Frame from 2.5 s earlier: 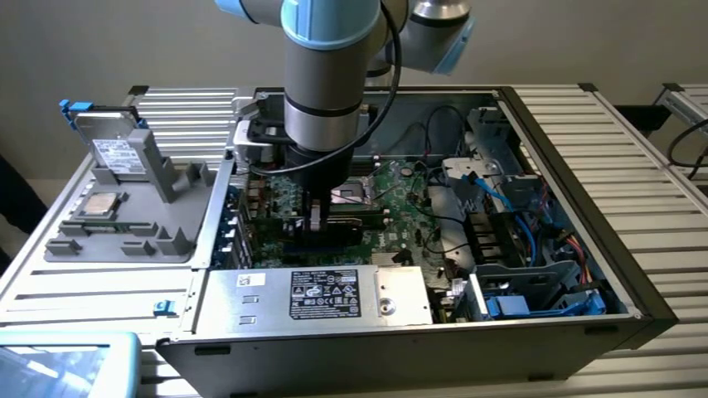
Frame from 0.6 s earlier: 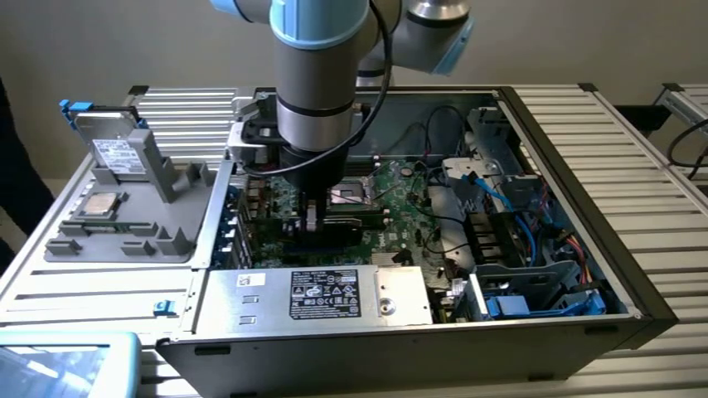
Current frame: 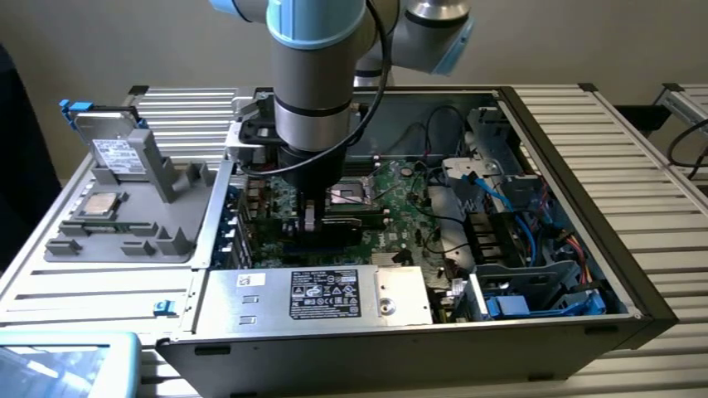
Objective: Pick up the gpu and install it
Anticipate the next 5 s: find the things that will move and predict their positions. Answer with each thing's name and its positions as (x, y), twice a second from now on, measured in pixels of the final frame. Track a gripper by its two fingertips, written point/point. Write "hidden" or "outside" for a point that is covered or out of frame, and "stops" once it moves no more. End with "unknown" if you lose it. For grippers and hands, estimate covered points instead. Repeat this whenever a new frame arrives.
graphics card with black cooler: (302, 233) (302, 233) (302, 233) (302, 233) (302, 233) (302, 233) (304, 229) (305, 225) (306, 221) (320, 218) (330, 215)
gripper: (310, 231)/(310, 242) (310, 231)/(310, 242) (311, 231)/(311, 242) (313, 231)/(313, 242) (312, 231)/(311, 242) (311, 231)/(311, 242) (311, 228)/(310, 239) (312, 223)/(311, 234) (319, 218)/(319, 229) (329, 215)/(329, 226) (338, 212)/(339, 224)

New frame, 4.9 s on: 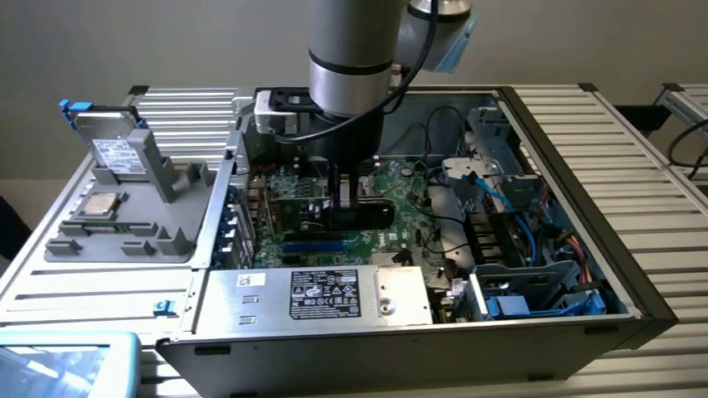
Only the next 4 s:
graphics card with black cooler: (331, 216) (328, 215) (325, 216) (320, 219) (313, 223) (310, 225) (308, 226) stops
gripper: (339, 212)/(339, 224) (335, 212)/(335, 223) (334, 215)/(334, 225) (328, 217)/(328, 228) (322, 222)/(322, 232) (321, 225)/(321, 236) stops

